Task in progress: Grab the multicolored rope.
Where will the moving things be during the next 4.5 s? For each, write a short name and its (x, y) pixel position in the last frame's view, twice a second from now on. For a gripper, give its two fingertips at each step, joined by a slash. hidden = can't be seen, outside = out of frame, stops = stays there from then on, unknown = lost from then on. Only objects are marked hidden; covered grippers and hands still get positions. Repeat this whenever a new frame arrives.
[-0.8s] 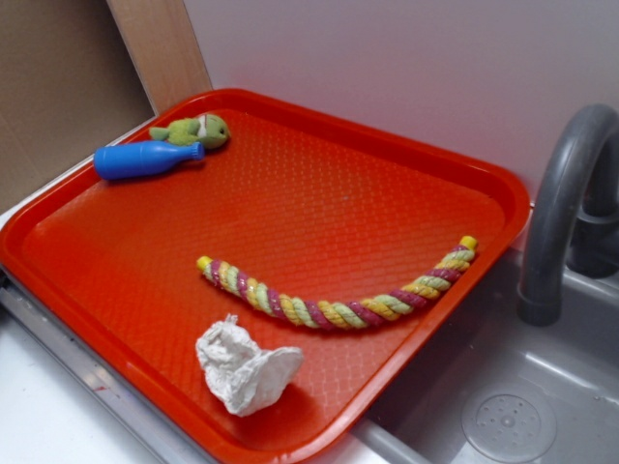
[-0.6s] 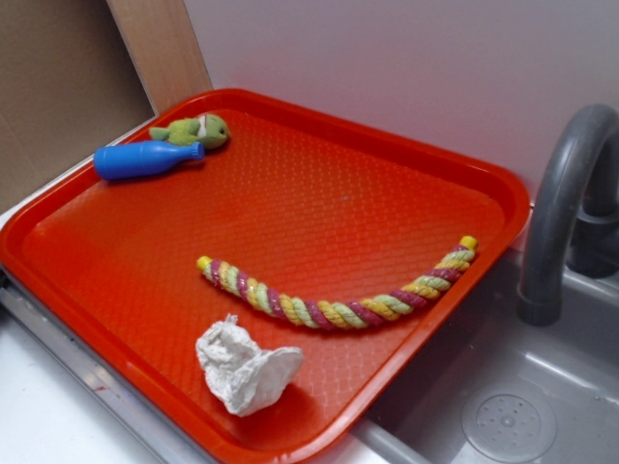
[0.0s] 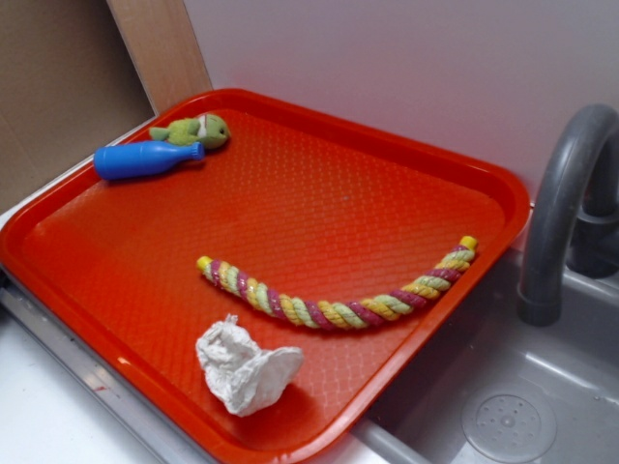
multicolored rope: (343, 314) (343, 314) (343, 314) (343, 314) (343, 314) (343, 314) (343, 314) (338, 326) (322, 323) (253, 176)
black robot gripper: outside outside outside (200, 196)/(237, 118) (227, 251)/(261, 165) (266, 313)/(295, 222) (319, 362)/(339, 280) (325, 375)/(339, 313) (312, 363)/(326, 314) (254, 203)/(259, 164)

